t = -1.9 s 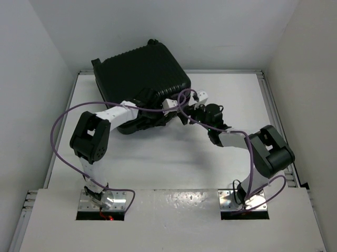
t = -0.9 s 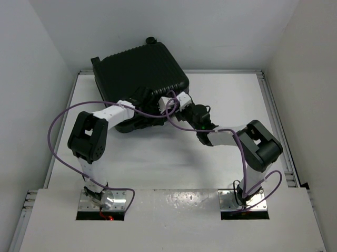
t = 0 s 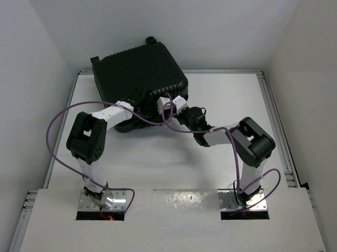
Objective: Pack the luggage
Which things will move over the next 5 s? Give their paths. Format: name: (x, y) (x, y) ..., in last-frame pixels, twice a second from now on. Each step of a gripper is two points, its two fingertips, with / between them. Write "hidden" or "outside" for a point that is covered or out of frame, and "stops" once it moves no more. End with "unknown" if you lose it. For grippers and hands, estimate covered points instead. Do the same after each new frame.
black hard-shell suitcase: (138, 85) (138, 85) (138, 85) (137, 84) (136, 84) (136, 84) (136, 84) (135, 84) (130, 87) (123, 91) (117, 81)
robot's left gripper: (162, 124)/(163, 124) (163, 124)/(163, 124) (162, 124)/(163, 125) (156, 124)/(157, 125) (156, 124)/(156, 125) (156, 124)/(156, 125) (156, 124)/(156, 125) (155, 124)/(155, 125) (140, 131)/(140, 132) (129, 135)/(129, 136) (118, 120)/(118, 121)
robot's right gripper: (175, 110)/(176, 109) (176, 110)/(177, 110) (180, 109)/(180, 109) (195, 104)/(195, 104) (181, 104)/(186, 104) (173, 112)/(176, 112) (169, 110)/(173, 111) (170, 109)/(170, 109) (174, 111)/(174, 111) (173, 110)/(173, 110) (164, 92)/(164, 92)

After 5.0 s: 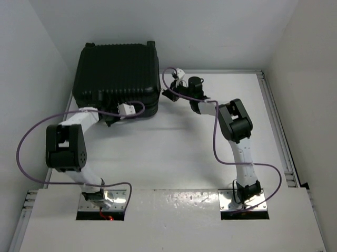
black hard-shell suitcase: (117, 81) (115, 81) (114, 81) (114, 81) (114, 81) (125, 84) (134, 88) (131, 89) (128, 89) stops
robot's left gripper: (118, 120)/(118, 121) (115, 117)/(116, 118) (94, 109)/(105, 125) (63, 74)/(75, 74) (55, 70)/(67, 67) (64, 78)/(77, 76) (88, 79)/(93, 82) (108, 121)/(110, 125) (121, 98)/(123, 101) (142, 85)/(143, 85) (142, 85)/(142, 85)
robot's right gripper: (164, 92)/(164, 92) (161, 79)/(161, 79) (158, 84)/(158, 84) (156, 88)/(156, 88) (158, 94)/(158, 94) (167, 99)/(167, 99) (177, 114)/(177, 114) (156, 123)/(156, 123) (162, 116)/(162, 116) (161, 114)/(161, 114) (173, 94)/(173, 94)

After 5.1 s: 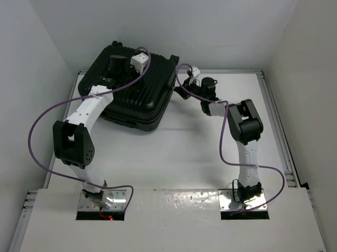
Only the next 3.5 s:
black hard-shell suitcase: (128, 87) (127, 85) (125, 84) (103, 93) (91, 97) stops
robot's left gripper: (142, 85)/(142, 85) (143, 82)/(143, 82) (133, 76)/(138, 80) (106, 88)/(114, 93) (128, 68)/(137, 73) (143, 80)/(145, 82) (140, 92)/(141, 92) (141, 92)/(142, 92)
robot's right gripper: (175, 88)/(175, 88) (175, 71)/(175, 71) (170, 74)/(170, 74) (151, 90)/(151, 90) (141, 108)/(141, 108) (143, 105)/(143, 105) (142, 101)/(142, 101) (139, 97)/(139, 97)

